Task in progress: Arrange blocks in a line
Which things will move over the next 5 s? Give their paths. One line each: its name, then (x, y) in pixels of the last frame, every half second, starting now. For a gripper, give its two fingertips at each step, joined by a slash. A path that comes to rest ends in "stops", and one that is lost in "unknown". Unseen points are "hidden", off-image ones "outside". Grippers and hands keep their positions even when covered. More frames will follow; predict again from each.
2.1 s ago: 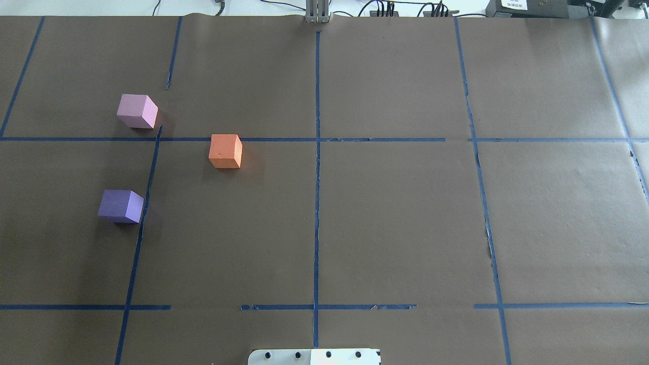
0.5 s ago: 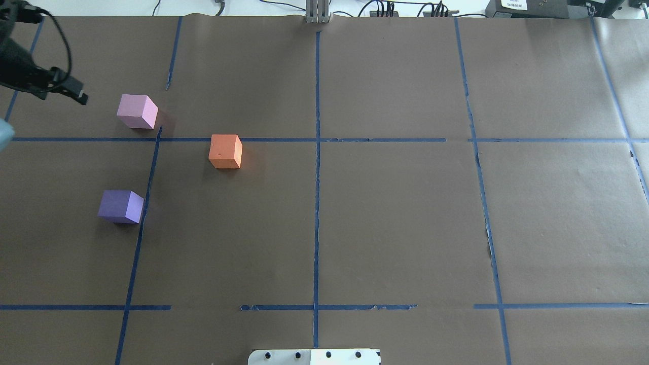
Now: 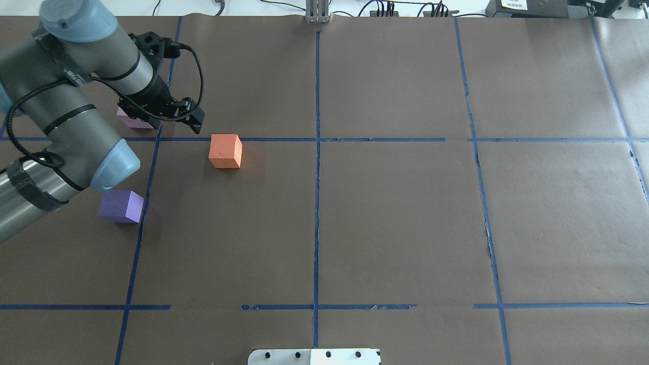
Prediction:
orange foam cube: (225, 151) (225, 151) (225, 151) (225, 151) (218, 138) (210, 126) (179, 135) (148, 143) (120, 151) (122, 150) (125, 149)
black robot gripper: (155, 127)/(198, 131) (191, 141)/(234, 143) (199, 148)/(239, 148) (203, 154)/(240, 153) (199, 138)/(232, 139) (192, 124)/(223, 126) (162, 132)/(192, 135) (131, 139)/(161, 143) (103, 146)/(132, 151) (105, 145)/(134, 150) (108, 144)/(136, 149)

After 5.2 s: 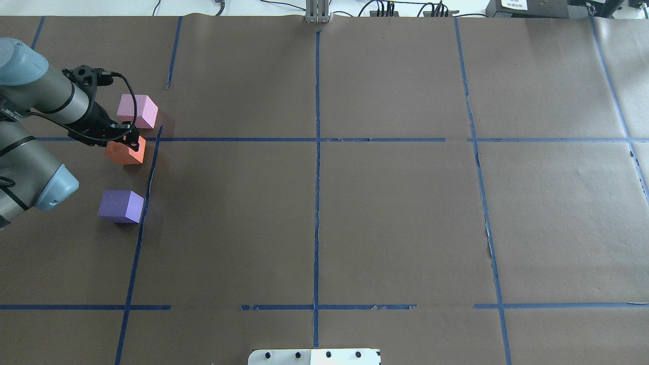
black robot gripper: (109, 144)/(137, 149) (110, 145)/(138, 150) (111, 146)/(140, 151) (112, 147)/(142, 152) (106, 147)/(147, 148) (94, 131)/(137, 132) (70, 111)/(115, 112) outside outside outside outside

